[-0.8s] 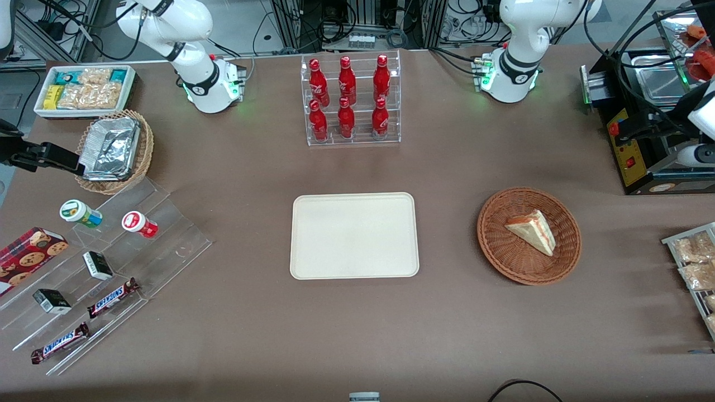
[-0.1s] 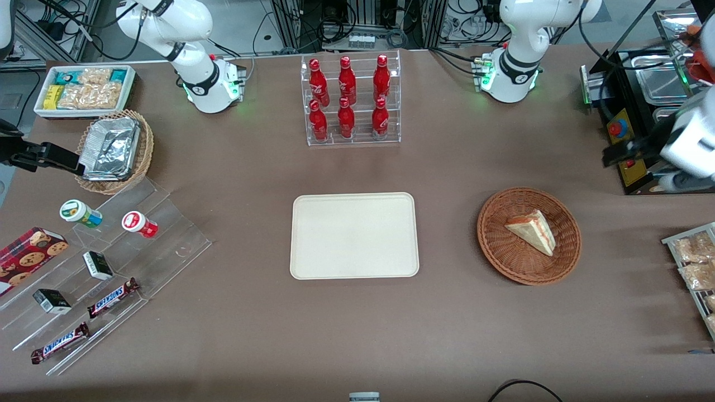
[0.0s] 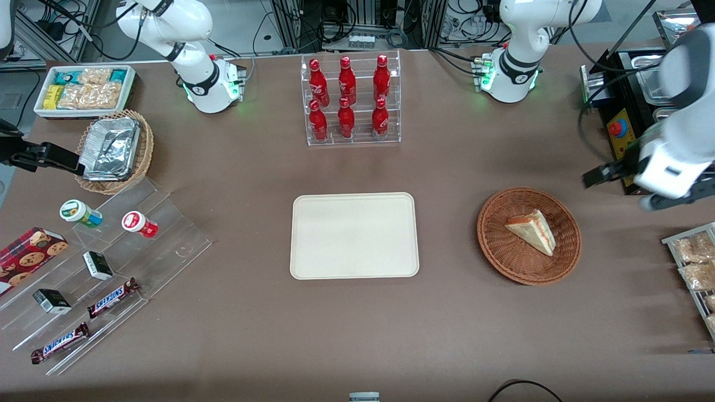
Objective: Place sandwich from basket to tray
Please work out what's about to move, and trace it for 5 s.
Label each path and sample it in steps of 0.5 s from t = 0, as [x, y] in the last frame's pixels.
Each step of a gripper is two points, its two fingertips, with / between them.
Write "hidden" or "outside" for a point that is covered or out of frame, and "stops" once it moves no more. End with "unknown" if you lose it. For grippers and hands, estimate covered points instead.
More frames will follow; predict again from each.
triangular sandwich: [533, 231] [533, 231] [533, 231] [533, 231] [519, 220] [485, 207] [405, 207] [360, 224] [356, 225] [352, 227] [350, 228]
gripper: [588, 183]/[626, 171] [543, 215]/[566, 194] [530, 226]/[548, 206] [527, 232]/[541, 215] [531, 226]/[537, 220] [480, 189]/[485, 187] [391, 184]/[397, 183] [355, 209]/[360, 209] [345, 218]/[353, 218] [352, 219]/[382, 215] [420, 194]/[459, 183]

